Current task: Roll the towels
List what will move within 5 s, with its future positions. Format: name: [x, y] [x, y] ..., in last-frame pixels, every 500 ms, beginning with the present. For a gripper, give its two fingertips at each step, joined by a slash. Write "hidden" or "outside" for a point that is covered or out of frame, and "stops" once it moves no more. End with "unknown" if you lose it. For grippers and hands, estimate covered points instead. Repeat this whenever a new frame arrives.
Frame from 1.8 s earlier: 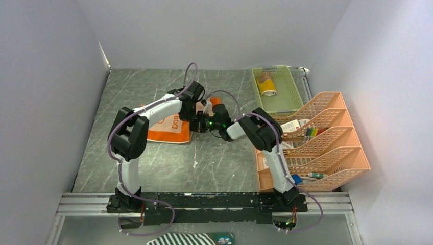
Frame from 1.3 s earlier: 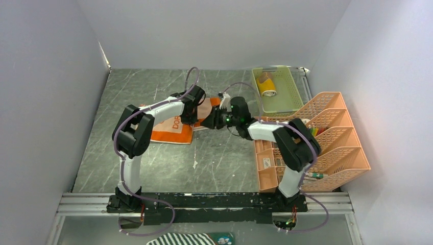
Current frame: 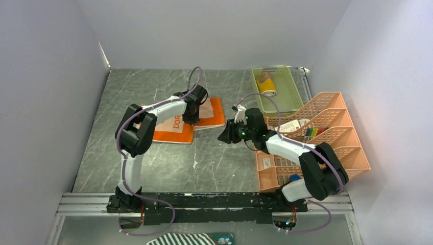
robot's left gripper: [192, 123]/[194, 123] [191, 120]/[192, 120] [187, 120]/[189, 120] [187, 120]/[191, 120] [190, 120]/[194, 120] [183, 118]/[188, 119] [184, 118]/[188, 118] [189, 118]/[192, 118] [186, 118]/[189, 118] [188, 118]/[192, 118] [190, 120]/[190, 120]

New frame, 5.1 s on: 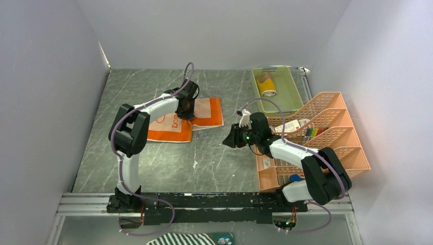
orange and beige printed towel: [180, 120] [182, 118] [184, 116] [187, 116] stops
robot's left gripper: [189, 119]/[189, 119] [192, 104]/[192, 104] [200, 98]/[200, 98] [210, 103]/[210, 103] [214, 104]/[214, 104] [219, 104]/[219, 104] [219, 105]/[219, 105] [217, 104]/[217, 104] stops
robot's right gripper: [223, 142]/[227, 141] [223, 142]/[227, 141] [223, 141]/[227, 140] [223, 142]/[227, 140] [224, 143]/[227, 141] [224, 143]/[227, 142] [224, 119]/[227, 119] [220, 118]/[224, 118] [219, 120]/[222, 120] [220, 119]/[220, 119] [223, 115]/[224, 115]

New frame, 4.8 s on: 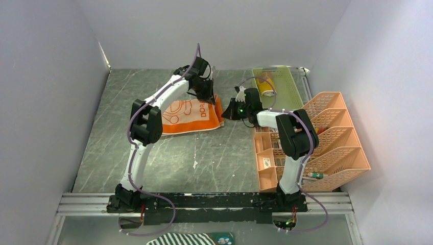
orange and beige printed towel: [189, 116] [189, 116] [188, 116] [188, 116] [188, 116] [188, 116] [188, 116] [188, 116] [189, 118] [198, 127] [199, 131]
robot's left gripper: [216, 104]/[216, 104] [217, 103]/[217, 103] [219, 103]/[219, 103] [212, 105]/[222, 102] [173, 104]/[183, 99] [166, 114]/[173, 107] [153, 110]/[161, 103] [149, 121]/[158, 113] [158, 121]/[158, 121] [186, 148]/[186, 148] [174, 160]/[180, 151]
robot's right gripper: [222, 116]/[223, 116] [223, 117]/[224, 117] [226, 116]/[231, 116] [234, 109]/[240, 109] [201, 104]/[207, 103] [201, 109]/[206, 109] [211, 102]/[216, 103] [219, 90]/[225, 90] [229, 116]/[235, 116] [230, 119]/[236, 119] [222, 120]/[230, 118]

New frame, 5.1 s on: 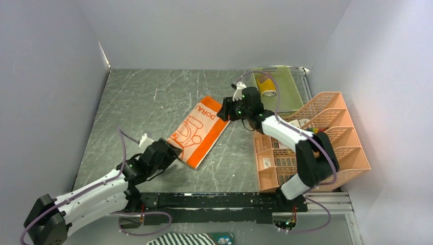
orange and beige printed towel: [199, 132] [199, 132] [199, 132] [199, 132] [195, 127] [191, 121] [187, 116] stops
robot's left gripper: [174, 157]/[181, 149] [181, 105]/[196, 103] [193, 106]/[204, 111] [200, 107]/[205, 110] [203, 109]/[203, 109] [181, 101]/[181, 101] [169, 98]/[176, 94] [151, 104]/[160, 98] [156, 124]/[164, 118] [155, 125]/[163, 119] [159, 127]/[165, 123]
robot's right gripper: [218, 114]/[226, 112] [222, 117]/[234, 119] [226, 118]/[238, 119] [228, 124]/[239, 124] [228, 124]/[239, 125] [227, 123]/[239, 122] [209, 137]/[218, 125] [193, 153]/[192, 136] [189, 149]/[187, 137] [189, 148]/[188, 141] [188, 150]/[187, 143]

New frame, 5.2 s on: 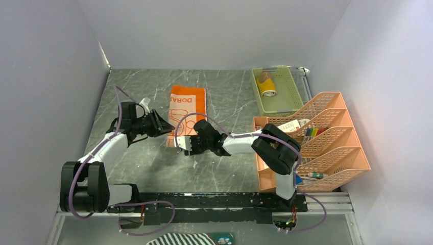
robot's left gripper: [171, 130]/[174, 127] [177, 139]/[178, 139] [176, 139]/[176, 138] [164, 117]/[165, 116] [164, 126]/[165, 126] [174, 141]/[175, 141] [177, 142]/[177, 142] [178, 142]/[178, 142] [176, 136]/[176, 136] [176, 135]/[176, 135] [177, 131]/[177, 131]
robot's right gripper: [187, 150]/[187, 143] [187, 150]/[187, 143] [187, 148]/[187, 144] [185, 149]/[185, 148] [185, 149]/[185, 149] [186, 147]/[186, 146] [185, 144]/[185, 144] [186, 142]/[187, 141] [187, 142]/[191, 126] [184, 148]/[185, 131] [182, 147]/[182, 136]

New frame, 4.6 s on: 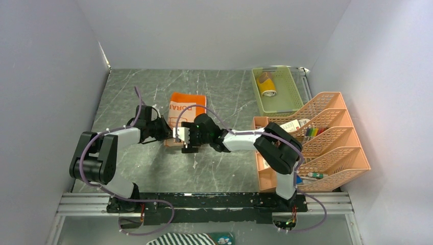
robot's left gripper: [177, 135]/[177, 135] [177, 131]/[177, 131] [169, 114]/[170, 114] [154, 119]/[161, 117] [149, 119]/[157, 117] [150, 126]/[156, 124] [153, 130]/[159, 127] [159, 135]/[164, 133] [168, 138]/[171, 136] [178, 138]/[180, 136] [177, 138]/[179, 136]
robot's right gripper: [183, 147]/[183, 131] [183, 147]/[182, 138] [180, 145]/[180, 135] [188, 129]/[198, 111] [181, 156]/[190, 138] [180, 157]/[183, 143] [181, 157]/[182, 151] [181, 138]/[181, 138] [181, 142]/[182, 142] [183, 141]/[183, 141] [192, 143]/[194, 139]

